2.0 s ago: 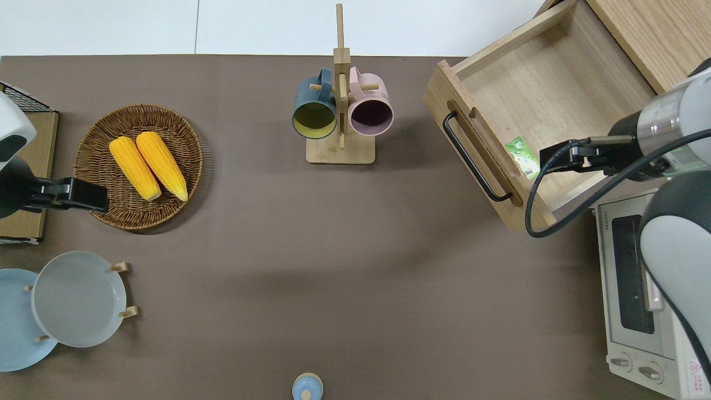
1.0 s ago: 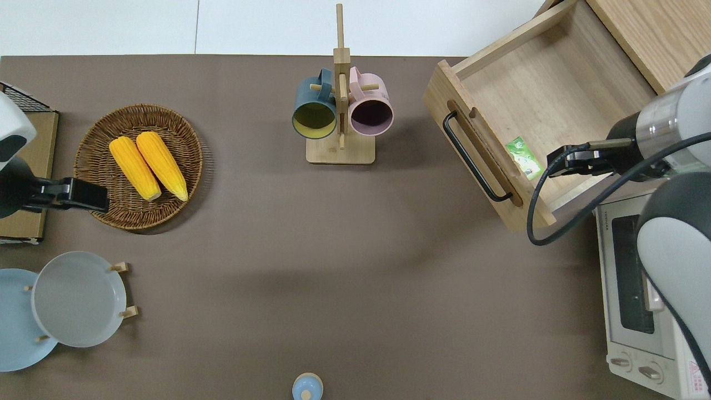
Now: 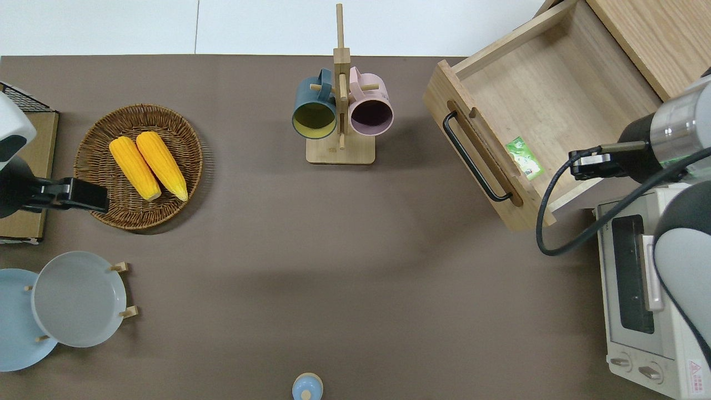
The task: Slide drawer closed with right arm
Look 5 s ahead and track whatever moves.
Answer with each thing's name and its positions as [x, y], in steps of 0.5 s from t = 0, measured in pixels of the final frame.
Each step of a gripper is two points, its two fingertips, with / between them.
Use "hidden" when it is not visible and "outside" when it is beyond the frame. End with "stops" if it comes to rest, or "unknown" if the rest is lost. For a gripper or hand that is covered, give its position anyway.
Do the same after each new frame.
wooden drawer with black handle: [544, 116] [544, 116] [544, 116] [544, 116] [544, 116] [544, 116] [547, 114] [557, 107] [577, 94] [591, 84] [603, 76]
robot's right gripper: [579, 173]/[578, 174] [560, 178]/[560, 178] [499, 197]/[499, 197] [440, 206]/[440, 206] [425, 200]/[425, 200] [433, 187]/[433, 187] [446, 177]/[446, 176] [462, 167]/[461, 167] [490, 154]/[489, 153] [517, 146]/[517, 146] [541, 136]/[541, 136]

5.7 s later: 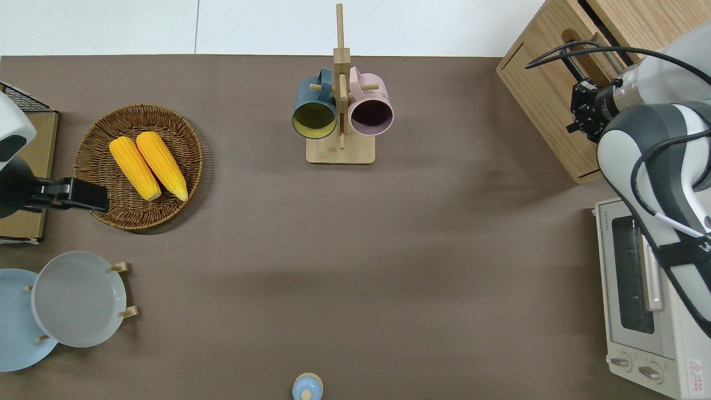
robot's right gripper: [569, 127]/[569, 126] [574, 126]/[574, 126] [573, 126]/[572, 126] [546, 128]/[546, 127] [516, 147]/[516, 147] [512, 167]/[511, 166] [536, 176]/[535, 176] [572, 174]/[547, 173] [586, 173]/[527, 173] [580, 176]/[523, 173] [609, 179]/[552, 178]

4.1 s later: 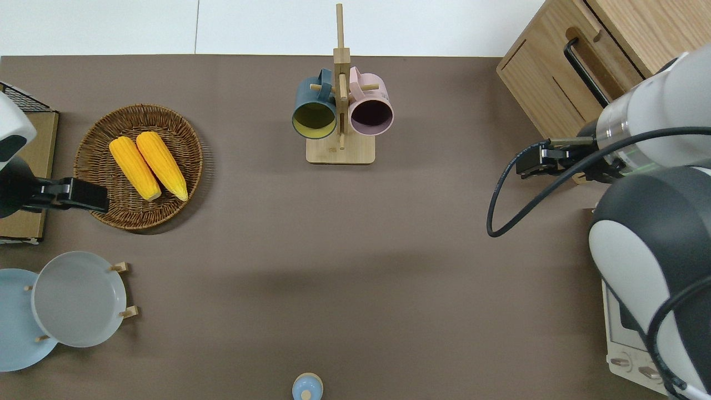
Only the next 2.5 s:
robot's right gripper: [585, 174]/[526, 173] [585, 176]/[528, 173] [611, 179]/[553, 178] [605, 181]/[547, 181] [605, 180]/[544, 184] [629, 179]/[568, 178]

